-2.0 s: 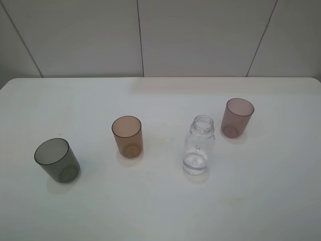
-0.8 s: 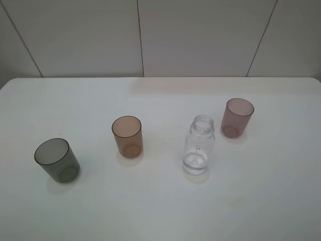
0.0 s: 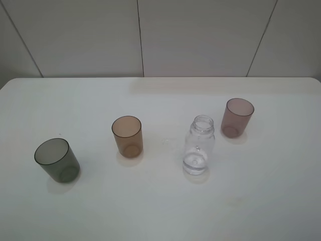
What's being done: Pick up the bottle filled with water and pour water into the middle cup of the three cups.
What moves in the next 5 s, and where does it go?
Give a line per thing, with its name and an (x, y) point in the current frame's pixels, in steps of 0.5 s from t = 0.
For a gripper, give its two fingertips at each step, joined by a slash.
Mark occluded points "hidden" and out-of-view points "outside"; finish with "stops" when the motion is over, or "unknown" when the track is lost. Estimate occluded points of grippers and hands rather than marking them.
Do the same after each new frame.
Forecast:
black robot gripper: outside outside (216, 89)/(260, 71) (217, 120)/(258, 101) (213, 149)/(249, 129) (203, 156)/(237, 136) (193, 163)/(225, 142) (183, 159)/(217, 138) (173, 145)/(211, 127) (177, 146)/(202, 134) (178, 147)/(200, 135)

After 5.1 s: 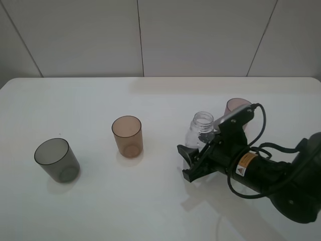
clear plastic bottle: (198, 143) (191, 119) (171, 91) (161, 97) (159, 98) (162, 99) (160, 95) (157, 92) (155, 93) stops
black robot gripper: (178, 147)/(200, 135) (171, 129)/(191, 112) (156, 105)/(170, 81) (153, 111)/(160, 85) (155, 112)/(156, 84) (162, 114)/(155, 84) (160, 109)/(151, 80) (159, 105)/(148, 77) (158, 106)/(143, 77) stops

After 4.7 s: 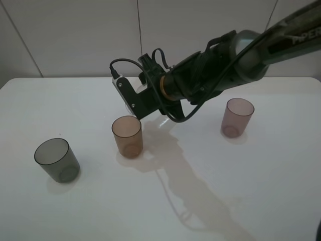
clear plastic bottle: (154, 93) (154, 91) (153, 91) (151, 91) (150, 91) (149, 91) (148, 91) (147, 91) (146, 89) (144, 87) (142, 85)
black robot gripper: (159, 106)/(141, 77) (159, 104)/(142, 75) (157, 104)/(140, 76) (156, 104)/(139, 76) (156, 104)/(138, 76) (155, 103)/(136, 77) (154, 102)/(134, 77) (154, 102)/(133, 78) (153, 100)/(131, 78) (151, 98)/(128, 76) (150, 96)/(125, 75)

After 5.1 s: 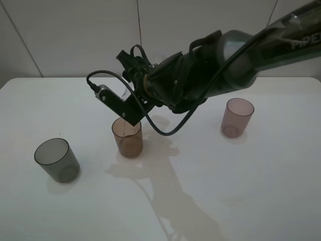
clear plastic bottle: (142, 84) (141, 84) (140, 84) (139, 84) (140, 81) (141, 79) (142, 76) (161, 70) (166, 84) (171, 97) (171, 101)
black robot gripper: (149, 95)/(124, 75) (149, 95)/(123, 77) (148, 94)/(121, 78) (148, 93)/(120, 80) (145, 92)/(127, 75) (141, 92)/(133, 69) (138, 91)/(140, 63) (144, 81)/(161, 61) (150, 91)/(169, 76) (155, 100)/(177, 89) (155, 104)/(177, 93)

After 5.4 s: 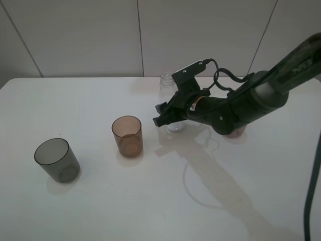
black robot gripper: (155, 107)/(177, 96) (152, 106)/(185, 93) (151, 79)/(186, 65) (172, 69)/(204, 54) (232, 75)/(260, 62) (277, 70)/(303, 58) outside outside outside outside outside

